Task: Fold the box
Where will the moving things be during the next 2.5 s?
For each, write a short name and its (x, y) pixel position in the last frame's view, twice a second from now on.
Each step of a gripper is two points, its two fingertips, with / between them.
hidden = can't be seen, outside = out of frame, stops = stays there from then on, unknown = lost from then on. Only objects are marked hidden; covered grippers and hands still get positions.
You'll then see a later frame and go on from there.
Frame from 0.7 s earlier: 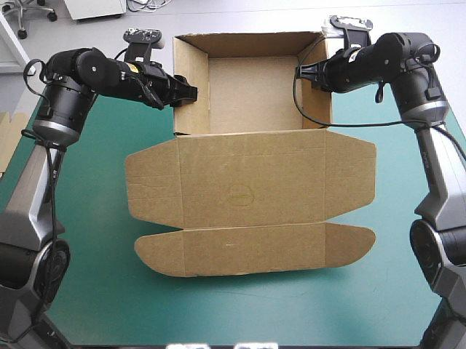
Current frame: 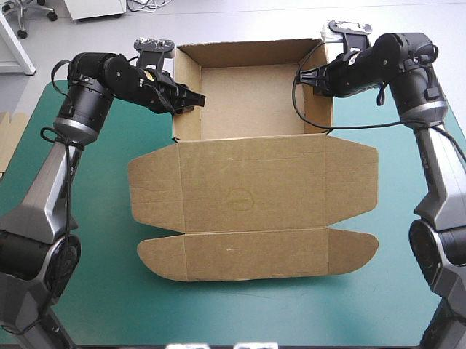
brown cardboard box: (255, 172) (241, 184) (238, 193) (242, 201) stops
left gripper: (182, 112)/(191, 109) (173, 123)/(182, 121) (176, 131)/(184, 129) (183, 140)/(190, 138) (185, 143)/(192, 142) (186, 142)/(193, 141)
right gripper: (322, 94)/(314, 92) (309, 113)/(301, 111) (303, 123)/(296, 121) (305, 131)/(297, 129) (303, 137)/(296, 135) (303, 139)/(296, 137)

